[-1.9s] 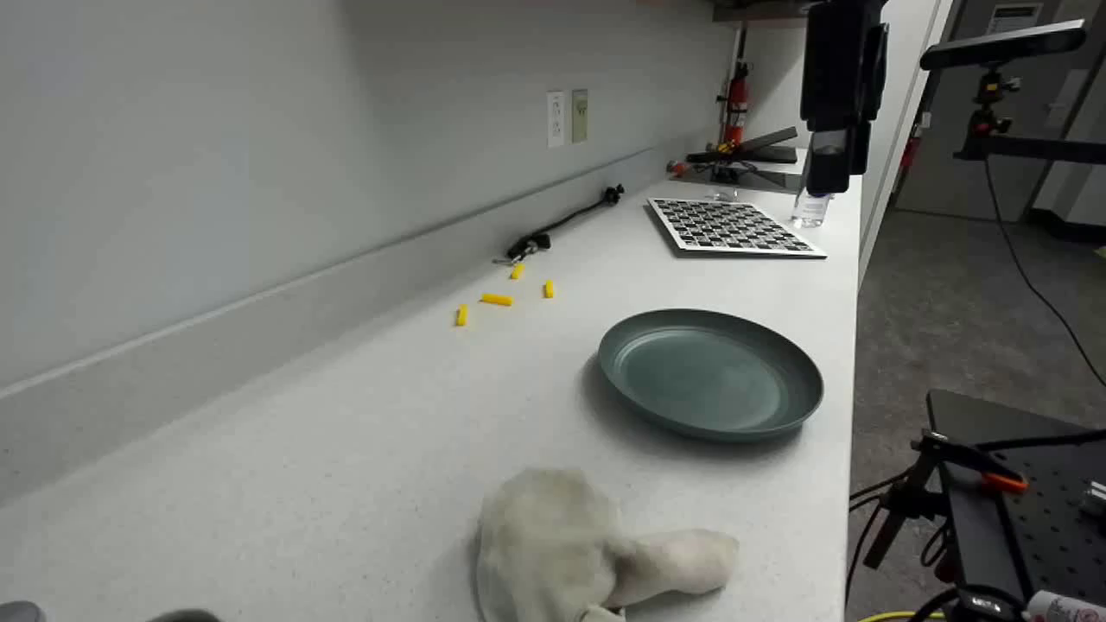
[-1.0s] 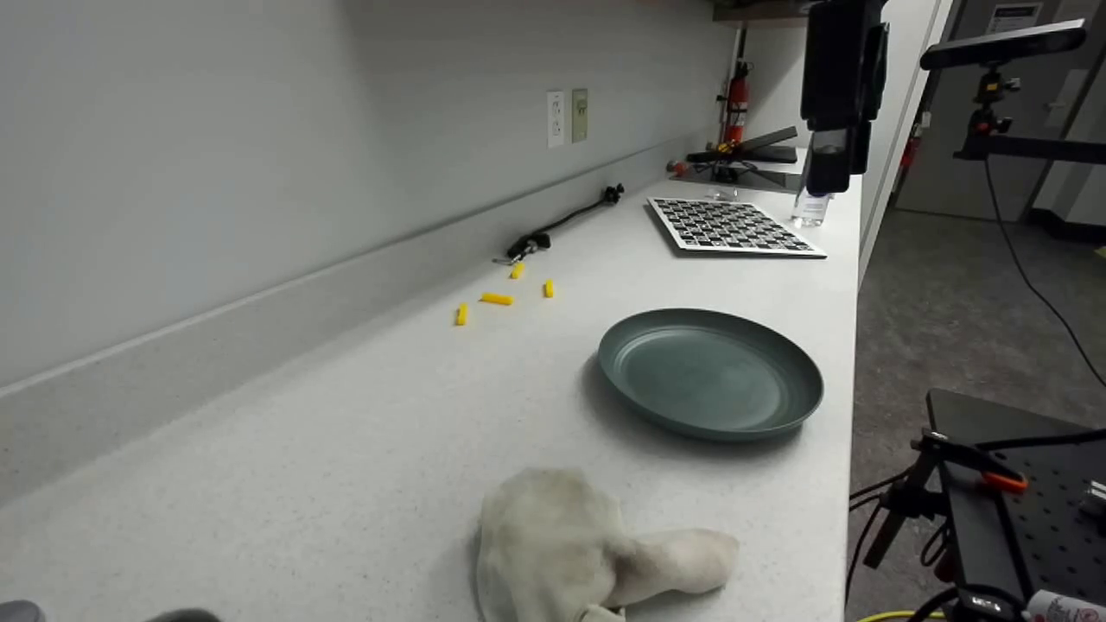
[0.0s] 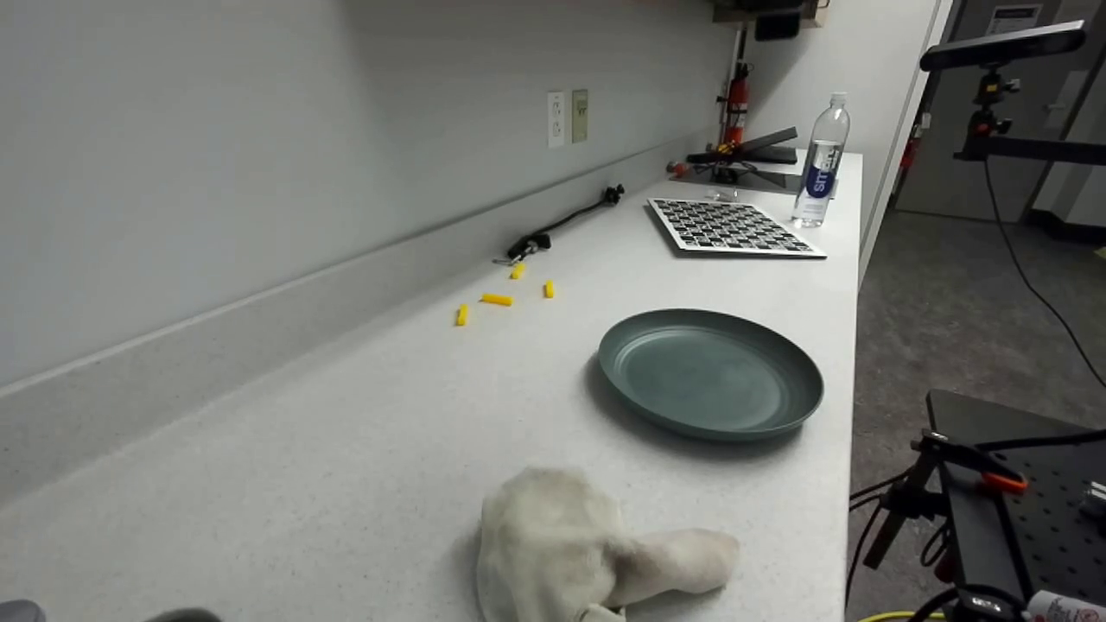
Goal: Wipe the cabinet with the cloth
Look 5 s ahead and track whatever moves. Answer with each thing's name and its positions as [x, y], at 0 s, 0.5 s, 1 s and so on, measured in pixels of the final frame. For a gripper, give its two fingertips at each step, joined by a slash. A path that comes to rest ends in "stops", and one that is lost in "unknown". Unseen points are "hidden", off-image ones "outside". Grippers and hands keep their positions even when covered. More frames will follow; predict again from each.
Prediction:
off-white cloth: [584, 553] [584, 553] [584, 553] [584, 553] [585, 555] [586, 557] [585, 554] [583, 548] [581, 543] [630, 411] [740, 206]
gripper: [772, 37]/[765, 15] [765, 41]/[754, 19] [720, 140]/[695, 157] [647, 318]/[610, 378] [621, 456]/[594, 569] [598, 467]/[576, 574] [578, 489]/[544, 590] [589, 534]/[565, 612] [569, 510]/[563, 526] [621, 379]/[619, 384] [730, 180]/[729, 183]

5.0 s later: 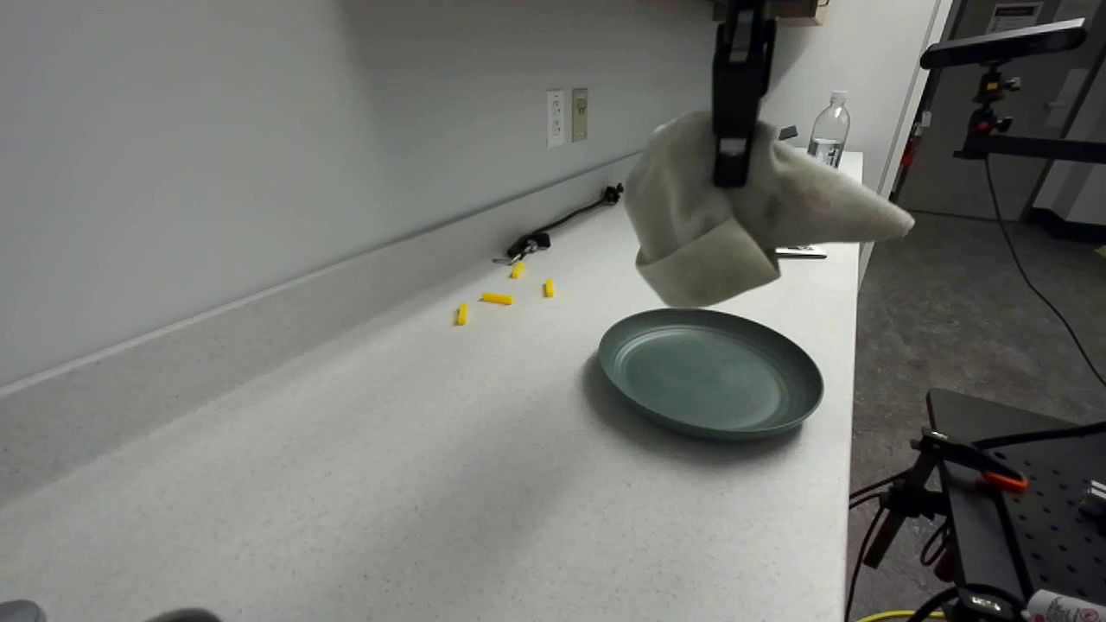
off-white cloth: [740, 206] [750, 201] [759, 170] [768, 133] [781, 70] [794, 8] [778, 0] hidden hidden hidden hidden
gripper: [730, 180]/[729, 183] [735, 183]/[734, 185] [735, 181]/[734, 184] [760, 107]/[758, 109] [797, 18]/[795, 18] outside outside outside outside outside outside

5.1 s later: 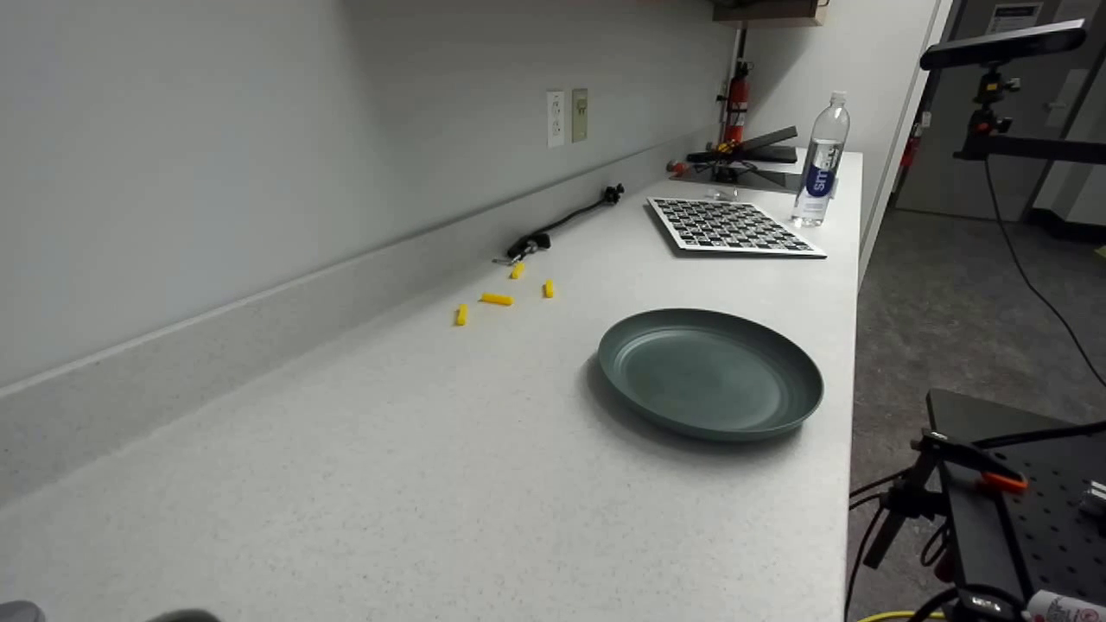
off-white cloth: hidden [734, 2] hidden hidden hidden hidden [705, 41] hidden hidden hidden hidden

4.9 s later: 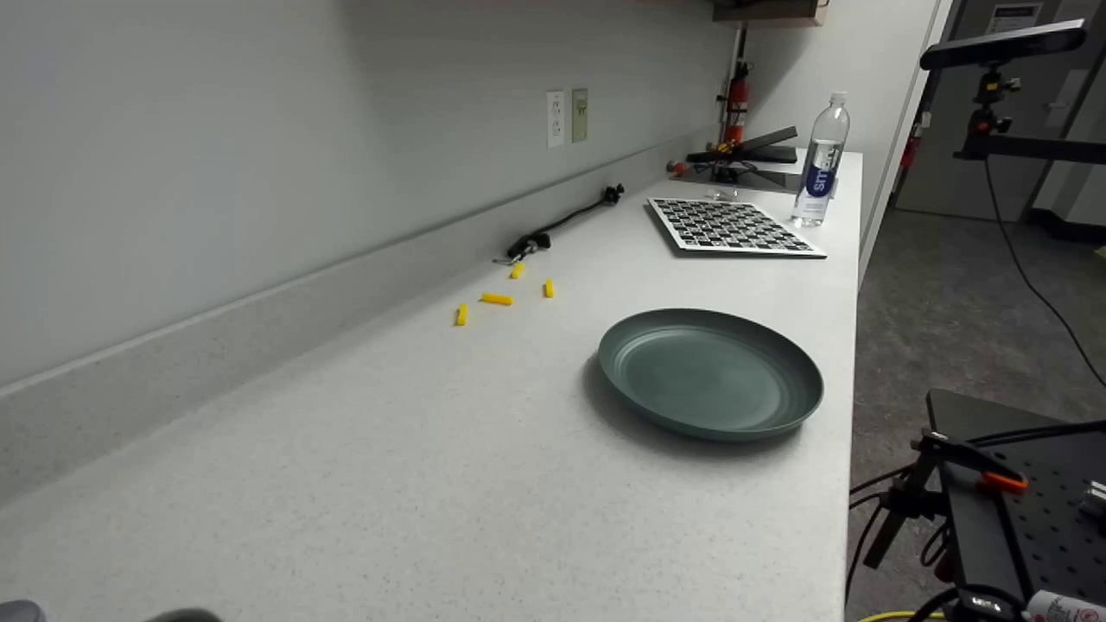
off-white cloth: hidden hidden hidden [704, 226] [715, 270] [685, 287] [667, 311] [641, 424] [632, 473] [629, 489] [629, 489]
gripper: outside outside [677, 76]/[672, 75] [692, 189]/[688, 189] [702, 230]/[698, 231] [666, 235]/[662, 236] [637, 257]/[633, 260] [638, 255]/[623, 268] [644, 217]/[607, 245] [677, 141]/[642, 165] [761, 40]/[734, 57]

